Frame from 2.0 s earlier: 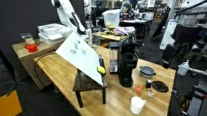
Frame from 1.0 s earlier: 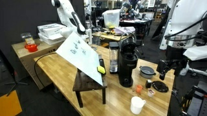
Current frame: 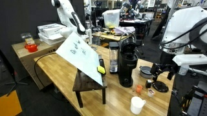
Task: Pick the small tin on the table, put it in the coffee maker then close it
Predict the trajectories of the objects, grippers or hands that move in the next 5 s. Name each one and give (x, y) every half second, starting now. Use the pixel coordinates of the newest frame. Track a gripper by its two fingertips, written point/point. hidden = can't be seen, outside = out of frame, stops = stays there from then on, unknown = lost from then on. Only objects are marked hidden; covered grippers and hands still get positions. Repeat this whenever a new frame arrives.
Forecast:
black robot gripper: (154, 81)/(169, 80) (153, 86)/(169, 86) (153, 86)/(168, 86) (149, 88)/(165, 88) (147, 90)/(162, 89) (145, 91)/(159, 91) (144, 93)/(157, 92) (143, 92)/(156, 92) (144, 93)/(154, 92) (147, 93)/(154, 91) (150, 91)/(157, 89)

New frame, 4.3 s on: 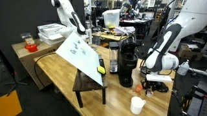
small white coffee pod tin: (149, 93) (153, 92) (156, 90) (159, 88) (156, 81) (153, 75) (146, 69) (137, 64) (135, 60) (133, 56) (131, 54)
black robot gripper: (146, 94)/(153, 92) (149, 92)/(156, 90) (152, 90)/(159, 87) (155, 88)/(161, 85) (152, 82)/(158, 78) (149, 75)/(156, 72) (143, 70)/(149, 66) (135, 64)/(140, 61) (132, 59)/(137, 57) (130, 56)/(136, 53) (128, 54)/(134, 51)

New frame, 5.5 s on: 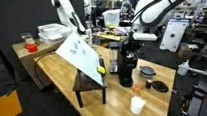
black robot gripper: (127, 55)/(133, 53) (126, 55)/(135, 53) (124, 56)/(138, 53) (124, 54)/(139, 52) (124, 52)/(140, 51) (124, 51)/(140, 51) (125, 51)/(141, 53) (126, 51)/(142, 54) (121, 43)/(137, 47) (119, 39)/(134, 43) (121, 37)/(134, 42)

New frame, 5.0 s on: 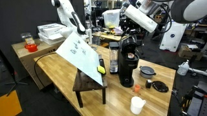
black robot gripper: (121, 37)/(134, 42) (125, 36)/(131, 39) (127, 38)/(130, 39) (127, 36)/(130, 37) (127, 34)/(129, 35) (128, 30)/(130, 31) (129, 23)/(131, 24) (129, 23)/(131, 24) (129, 24)/(131, 25) (127, 23)/(129, 24) (125, 24)/(127, 25)

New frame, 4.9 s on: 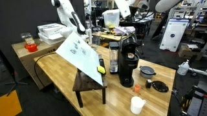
coffee maker lid with silver handle: (129, 43) (129, 43) (129, 43) (129, 43) (129, 43) (130, 45) (131, 47) (131, 49) (131, 51) stops
black robot gripper: (124, 24)/(126, 24) (126, 26)/(128, 27) (127, 33)/(129, 34) (127, 37)/(129, 37) (127, 36)/(129, 36) (129, 38)/(131, 39) (130, 41)/(132, 42) (132, 46)/(133, 46) (133, 50)/(134, 50) (134, 52)/(136, 53) (135, 54)/(137, 54)

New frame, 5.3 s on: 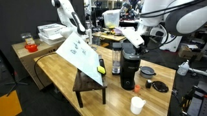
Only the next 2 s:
black robot gripper: (135, 54)/(137, 55) (136, 54)/(138, 54) (136, 46)/(137, 47) (137, 45)/(139, 45) (138, 45)/(140, 46)

